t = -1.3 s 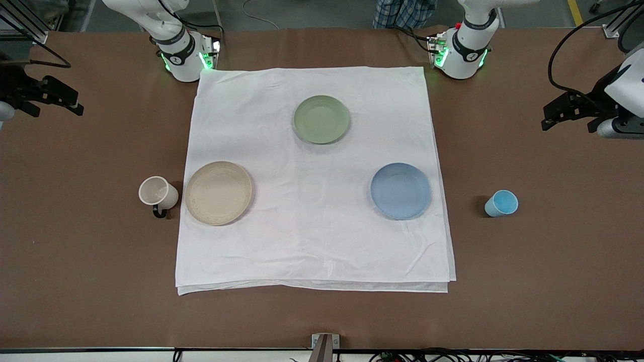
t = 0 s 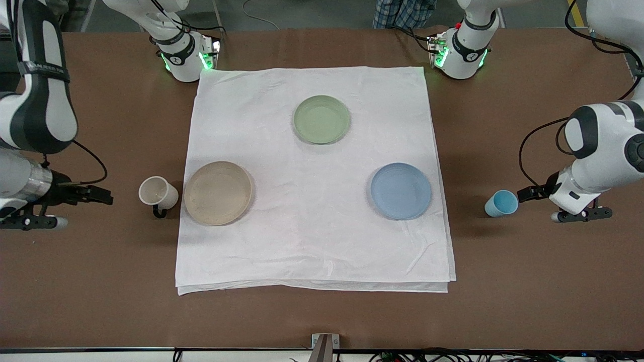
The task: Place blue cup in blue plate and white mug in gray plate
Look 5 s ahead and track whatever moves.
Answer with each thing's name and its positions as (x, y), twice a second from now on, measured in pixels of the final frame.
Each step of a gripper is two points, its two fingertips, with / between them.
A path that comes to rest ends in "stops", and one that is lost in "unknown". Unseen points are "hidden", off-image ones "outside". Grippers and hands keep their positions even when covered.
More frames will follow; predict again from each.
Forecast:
blue cup: (501, 203) (500, 203) (485, 202) (441, 193) (407, 187) (401, 189) stops
white mug with black handle: (158, 194) (158, 194) (158, 194) (160, 189) (184, 183) (206, 185) stops
robot's left gripper: (520, 200)/(549, 197) (505, 206)/(523, 204) (502, 207)/(503, 207) (443, 192)/(444, 192) (409, 188)/(411, 188) (418, 197)/(436, 193) (493, 192)/(528, 185) (530, 138)/(572, 135) (528, 117)/(571, 116) (527, 115)/(569, 114) (533, 116)/(574, 115)
robot's right gripper: (80, 202)/(112, 202) (132, 210)/(160, 210) (145, 210)/(166, 210) (155, 208)/(161, 208) (179, 196)/(184, 197) (203, 201)/(209, 201) (187, 200)/(207, 200) (91, 177)/(125, 175) (51, 164)/(90, 163) (58, 153)/(96, 153) (47, 137)/(86, 134)

